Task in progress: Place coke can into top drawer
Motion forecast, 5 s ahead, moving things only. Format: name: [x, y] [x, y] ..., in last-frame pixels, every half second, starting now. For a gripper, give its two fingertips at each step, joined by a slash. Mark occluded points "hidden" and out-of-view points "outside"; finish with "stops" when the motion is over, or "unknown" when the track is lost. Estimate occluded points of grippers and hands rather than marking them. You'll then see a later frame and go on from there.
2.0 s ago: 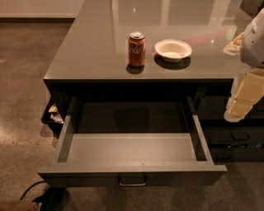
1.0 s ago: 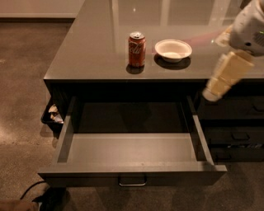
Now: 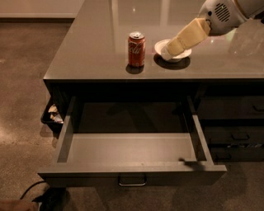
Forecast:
robot gripper with yellow fingers: [165, 56]/[198, 26] [164, 56]/[198, 28] [158, 59]/[196, 34] [152, 67]/[191, 48] [146, 75]/[186, 63] [142, 79]/[182, 71] [142, 74]/[182, 68] [132, 69]/[171, 62] [122, 64]/[159, 57] [118, 62]/[153, 54] [114, 60]/[148, 51]

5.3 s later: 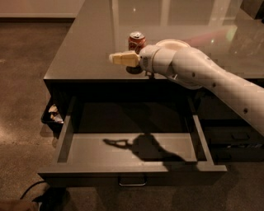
red coke can: [137, 50] [126, 52] [115, 54] [109, 57] [112, 63] [117, 72] [118, 90] [116, 108] [114, 117] [112, 119] [111, 119]
robot gripper with yellow fingers: [111, 58]/[144, 49] [107, 58]/[132, 49] [103, 58]/[121, 49] [102, 61]/[114, 51] [105, 68]/[118, 57] [111, 78]/[124, 65] [113, 96]/[125, 81] [112, 114]/[121, 98] [110, 122]/[119, 108] [107, 123]/[118, 111] [106, 122]/[118, 112]

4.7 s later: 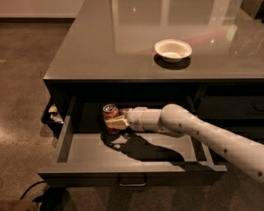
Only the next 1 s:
robot gripper with yellow fingers: [106, 123]/[118, 112] [106, 122]/[119, 112] [106, 121]/[124, 113]

